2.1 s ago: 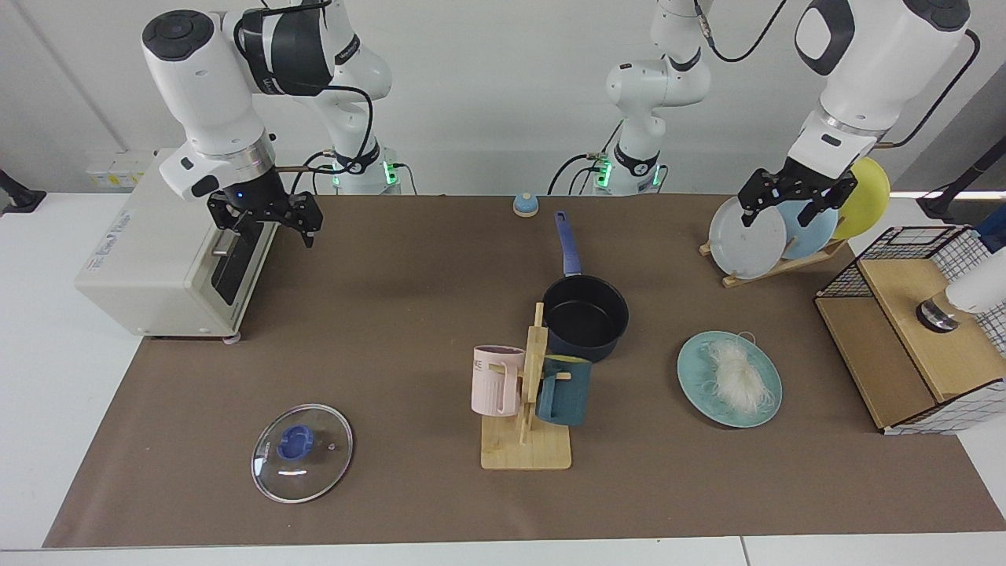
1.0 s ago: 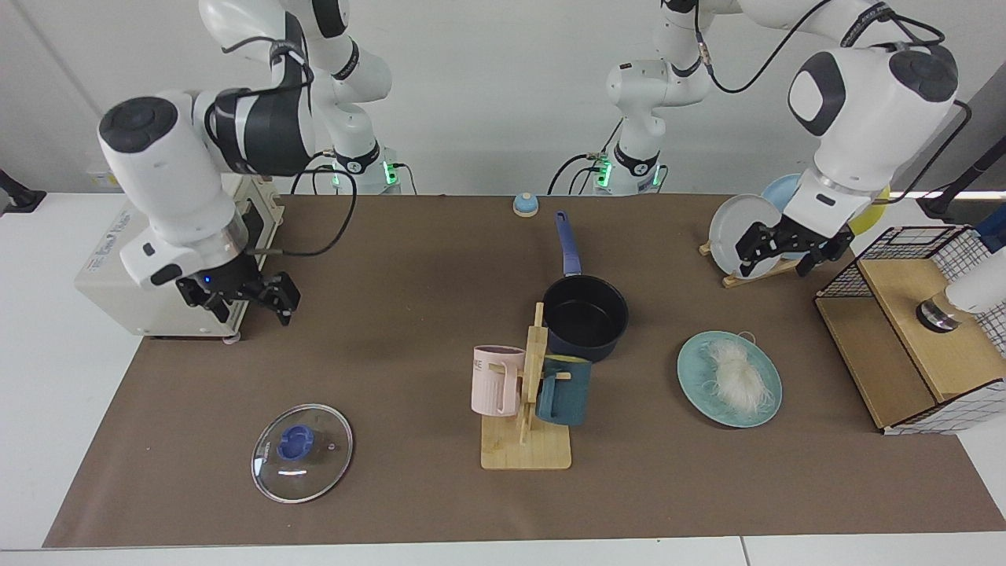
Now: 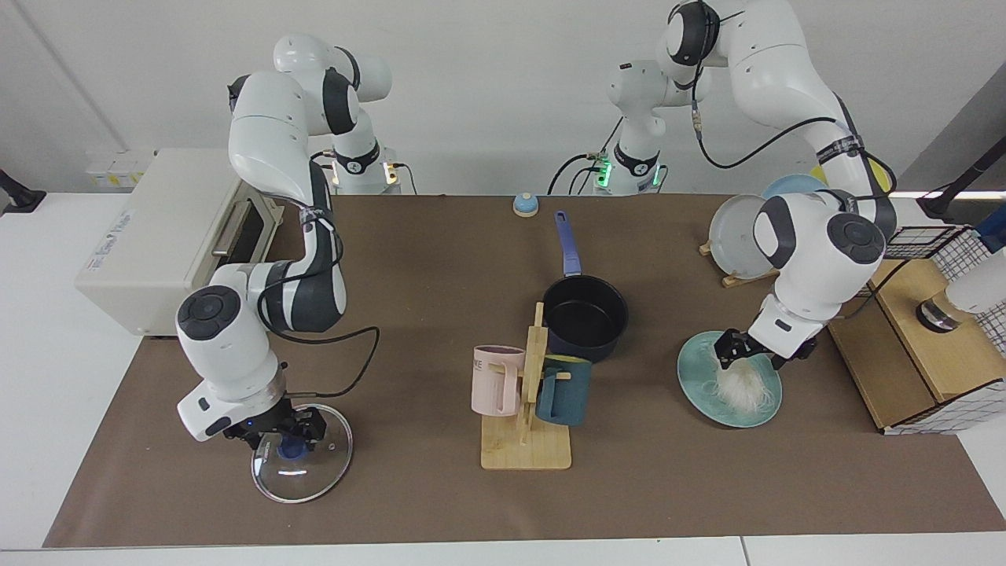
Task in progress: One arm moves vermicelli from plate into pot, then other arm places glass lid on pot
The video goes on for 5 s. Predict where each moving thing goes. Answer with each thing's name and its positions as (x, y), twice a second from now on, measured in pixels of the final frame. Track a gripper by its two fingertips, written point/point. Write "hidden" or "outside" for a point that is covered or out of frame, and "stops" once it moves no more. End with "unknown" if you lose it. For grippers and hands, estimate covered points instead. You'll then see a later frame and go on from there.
glass lid with blue knob: (302, 453) (302, 453) (302, 453) (302, 453) (295, 445) (284, 379) (298, 303) (335, 260) (382, 253) (459, 242) (534, 261)
white vermicelli bundle: (736, 376) (739, 380) (740, 378) (748, 360) (709, 329) (633, 306) (589, 307) (575, 317) stops
robot's left gripper: (717, 381)/(762, 381) (716, 390)/(743, 390) (724, 379)/(744, 379) (727, 337)/(749, 338) (684, 317)/(705, 317) (584, 298)/(603, 295) (567, 314)/(584, 312) (567, 307)/(609, 300) (671, 292)/(719, 290) (734, 271)/(784, 270) (741, 227)/(792, 224)
robot's right gripper: (265, 448)/(316, 449) (271, 447)/(321, 447) (274, 446)/(324, 446) (277, 449)/(321, 448) (274, 445)/(308, 445) (254, 349)/(292, 349) (266, 256)/(302, 256) (323, 252)/(358, 251) (428, 228)/(461, 228) (496, 242)/(528, 244) (559, 267)/(591, 266)

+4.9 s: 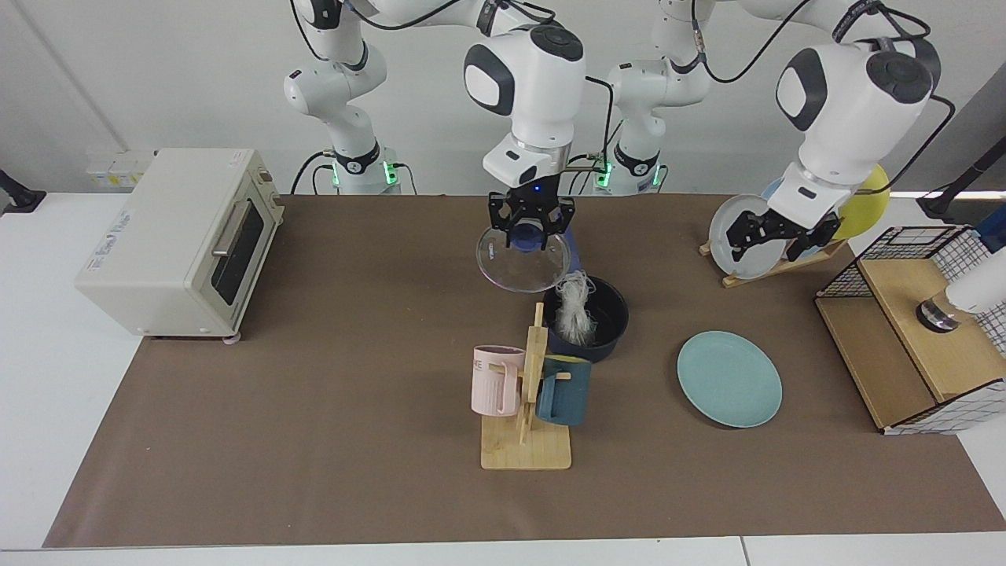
glass lid with blue knob: (523, 256) (580, 283) (586, 290) (590, 299) (592, 306) (595, 313) (596, 317) (597, 320) (587, 310) stops
robot's right gripper: (553, 262)/(584, 262) (569, 278)/(599, 277) (574, 282)/(603, 280) (576, 292)/(606, 289) (580, 302)/(609, 298) (581, 308)/(610, 303) (583, 313)/(612, 308) (573, 306)/(603, 303) (573, 291)/(602, 289) (565, 296)/(593, 293) (570, 298)/(598, 295)

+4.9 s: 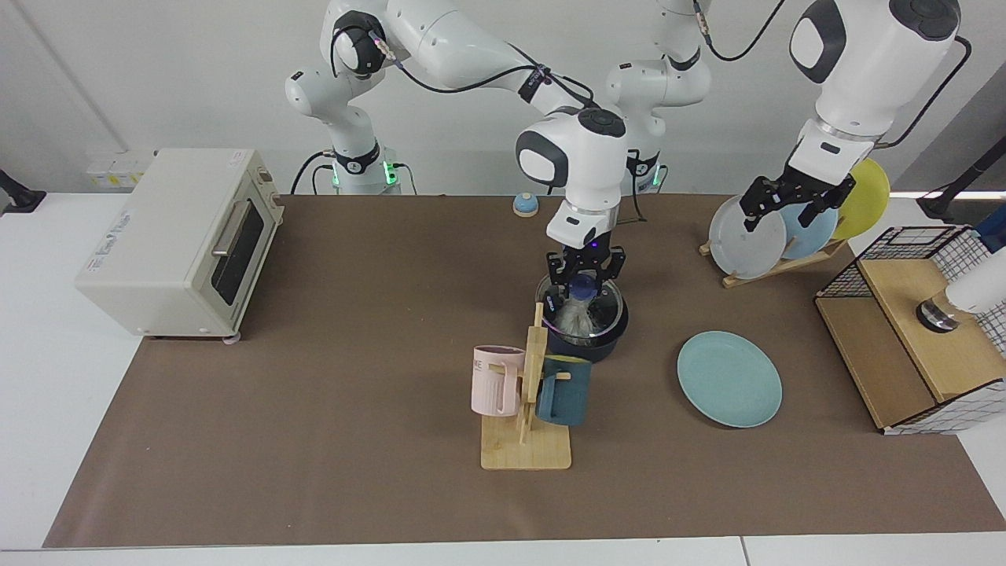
robot's right gripper: (569, 297)/(597, 294) (574, 304)/(602, 301) (574, 305)/(602, 302) (574, 305)/(602, 302) (575, 307)/(603, 303) (576, 308)/(603, 304) (575, 311)/(604, 307) (578, 313)/(606, 309) (578, 313)/(607, 309) (580, 310)/(611, 306) (576, 308)/(616, 302)

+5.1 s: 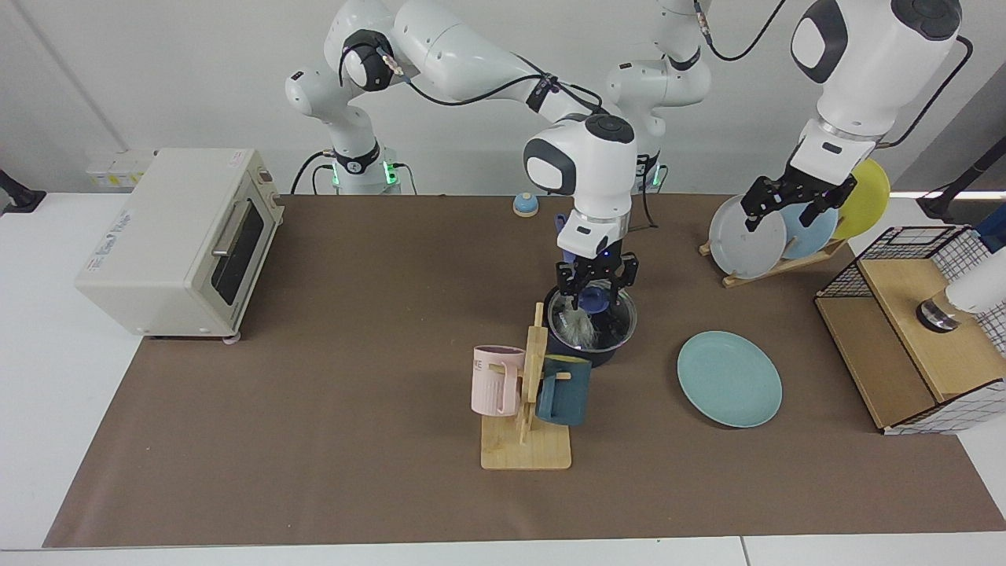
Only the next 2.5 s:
robot's right gripper: (575, 307)/(612, 302) (574, 303)/(602, 299) (575, 302)/(603, 299) (572, 301)/(611, 296) (564, 296)/(610, 292) (436, 257)/(489, 260)

